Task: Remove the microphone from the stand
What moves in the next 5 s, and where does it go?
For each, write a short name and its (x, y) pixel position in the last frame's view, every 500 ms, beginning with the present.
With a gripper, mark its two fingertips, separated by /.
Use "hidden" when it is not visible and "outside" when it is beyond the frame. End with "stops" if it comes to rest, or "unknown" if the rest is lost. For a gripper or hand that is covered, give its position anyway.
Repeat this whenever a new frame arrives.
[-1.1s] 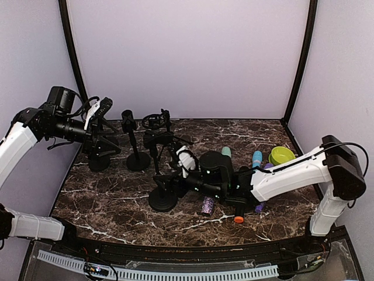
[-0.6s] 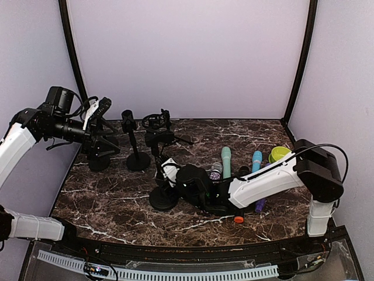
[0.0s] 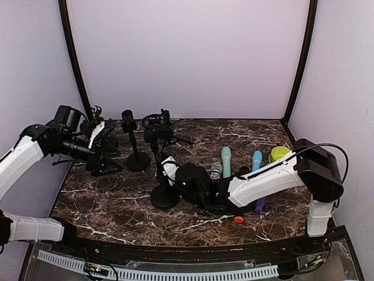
black round-base microphone stand with clip: (161, 172) (136, 148) (130, 143) (126, 132) (122, 126) (123, 120) (124, 121) (122, 122) (116, 120) (118, 113) (122, 113)
robot's left gripper: (120, 154)/(122, 168) (126, 157)/(126, 168) (131, 169)/(131, 172) (129, 162)/(128, 165) (127, 159)/(125, 162) (128, 150)/(127, 153) (128, 151)/(127, 154) (126, 154)/(124, 156) (121, 157)/(118, 159) (125, 146)/(123, 148) (127, 141)/(127, 144)
robot's right gripper: (158, 177)/(162, 174) (132, 157)/(137, 154) (125, 152)/(129, 149) (121, 142)/(124, 139) (117, 139)/(121, 133) (113, 133)/(129, 126) (116, 130)/(122, 128) (113, 132)/(116, 129) (109, 132)/(108, 130) (124, 124)/(129, 118) (112, 132)/(129, 123)

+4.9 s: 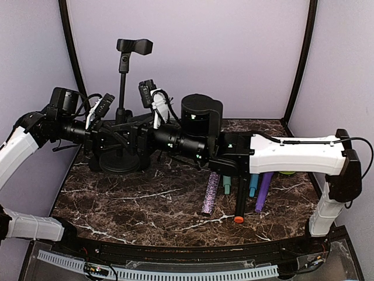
black round-base microphone stand with clip: (122, 112) (121, 118) (122, 127) (126, 130) (138, 136) (156, 145) (175, 154) (185, 159) stops
robot's left gripper: (127, 141)/(127, 144) (127, 142)/(126, 145) (126, 143)/(125, 146) (127, 144)/(124, 150) (120, 142)/(120, 159) (102, 147)/(113, 160) (98, 149)/(112, 159) (97, 152)/(112, 159) (95, 149)/(111, 154) (94, 153)/(110, 158) (92, 149)/(108, 155)
robot's right gripper: (112, 129)/(129, 121) (105, 134)/(119, 125) (99, 134)/(111, 124) (116, 135)/(118, 133) (160, 142)/(163, 141) (177, 153)/(179, 152) (169, 147)/(193, 140) (212, 134)/(239, 132) (285, 146)/(308, 155) (298, 148)/(319, 158) (293, 148)/(313, 154)

